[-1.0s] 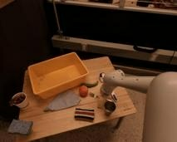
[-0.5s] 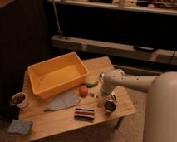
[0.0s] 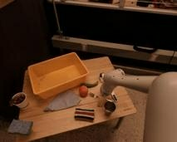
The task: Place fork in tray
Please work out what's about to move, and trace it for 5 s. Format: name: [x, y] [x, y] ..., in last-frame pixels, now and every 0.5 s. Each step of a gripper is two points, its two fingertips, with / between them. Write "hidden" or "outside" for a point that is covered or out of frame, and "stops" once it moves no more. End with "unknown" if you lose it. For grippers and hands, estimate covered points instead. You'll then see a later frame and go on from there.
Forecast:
metal fork: [101, 98] [101, 98] [101, 98] [101, 98] [101, 98] [101, 98] [101, 99] [102, 99] [105, 98] [107, 88] [106, 74]
robot's right gripper: [98, 103]/[101, 89] [105, 102]/[108, 87] [113, 101]/[116, 85] [105, 97]/[108, 81] [99, 101]/[101, 85] [95, 104]/[98, 88] [96, 100]/[98, 93] [97, 98]/[98, 95] [100, 96]/[101, 93] [105, 88]/[106, 85] [110, 74]/[111, 71]

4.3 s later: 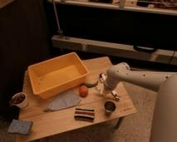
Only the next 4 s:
metal fork: [108, 93] [106, 79] [105, 66] [99, 53] [78, 47] [61, 53] [59, 62] [56, 71] [54, 78]
robot's right gripper: [103, 92]/[104, 88] [108, 81]/[109, 77] [109, 65]/[110, 62] [96, 53]/[96, 49] [75, 46]/[75, 42] [56, 53]/[56, 49] [44, 68]/[44, 64] [46, 79]/[45, 73] [53, 82]/[52, 69]

